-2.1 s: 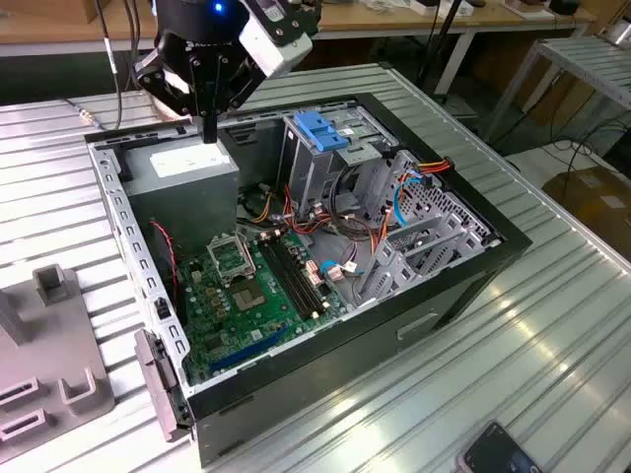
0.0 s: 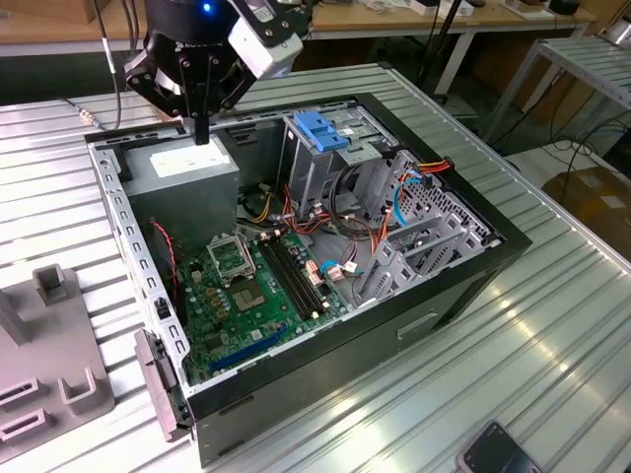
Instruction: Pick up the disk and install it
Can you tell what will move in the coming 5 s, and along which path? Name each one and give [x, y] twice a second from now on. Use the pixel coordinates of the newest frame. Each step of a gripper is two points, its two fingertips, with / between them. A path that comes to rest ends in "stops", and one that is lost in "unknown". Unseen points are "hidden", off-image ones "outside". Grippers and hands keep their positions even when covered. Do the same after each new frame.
gripper: [202, 144]/[202, 144] [201, 144]/[200, 144] [199, 145]/[199, 145] [198, 145]/[198, 145] [197, 145]/[197, 145] [196, 145]/[195, 145] [195, 146]/[195, 146] [193, 146]/[193, 146] [192, 146]/[191, 146] stops

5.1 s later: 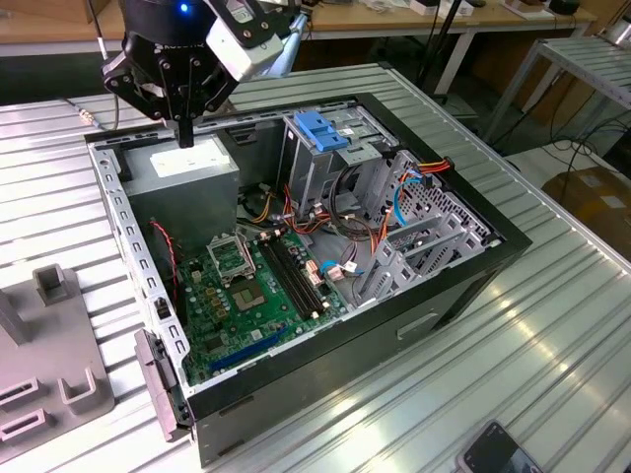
gripper: [187, 147]/[187, 147] [186, 147]/[185, 148] [184, 148]/[184, 148] [182, 148]/[182, 148] [180, 149]/[180, 149] [179, 149]/[179, 149] [177, 149]/[177, 149] [175, 150]/[175, 150] stops

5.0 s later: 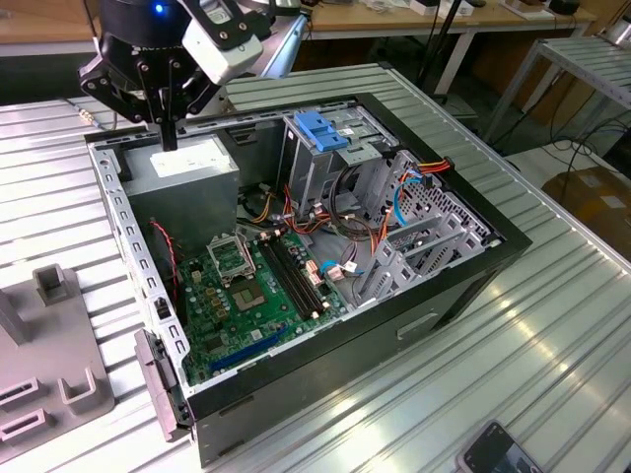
gripper: [171, 151]/[171, 151] [168, 151]/[168, 151] [165, 152]/[165, 152] [164, 152]/[163, 152] [162, 152]/[162, 152] [160, 153]/[160, 153] [155, 153]/[155, 153] [151, 153]/[151, 153] [147, 152]/[146, 152] [140, 152]/[140, 152] [135, 152]/[135, 152]

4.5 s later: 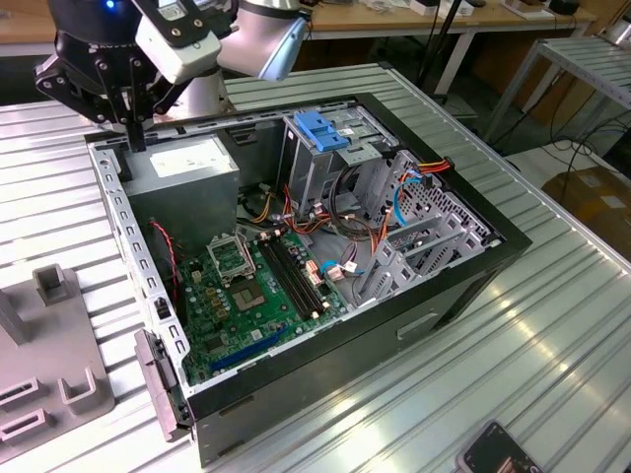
gripper: [140, 152]/[140, 152] [135, 152]/[135, 152] [130, 151]/[130, 151] [127, 150]/[127, 150] [124, 149]/[124, 149] [121, 148]/[121, 148] [117, 145]/[117, 145] [113, 143]/[113, 143] [106, 139]/[106, 139] [101, 137]/[100, 137] [91, 138]/[90, 138]

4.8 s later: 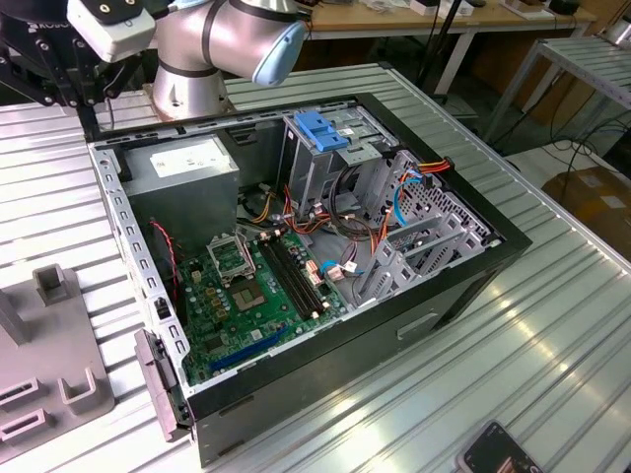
gripper: [96, 137]/[95, 137] [84, 140]/[84, 140] [82, 140]/[82, 140] [81, 141]/[81, 141] [79, 142]/[79, 142] [75, 143]/[75, 143] [70, 143]/[70, 143] [65, 144]/[65, 144] [59, 145]/[59, 145] stops

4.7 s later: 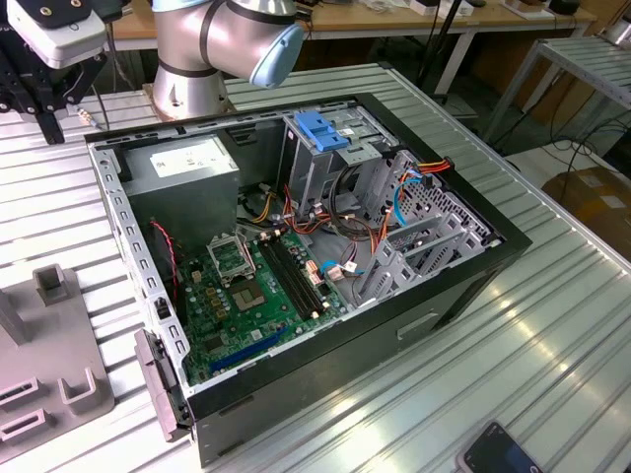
gripper: [58, 146]/[58, 146] [57, 146]/[57, 146] [50, 147]/[49, 147] [40, 149]/[39, 149] [31, 151]/[31, 151] [22, 152]/[22, 153] [11, 154]/[11, 154] [3, 156]/[3, 156] outside outside outside

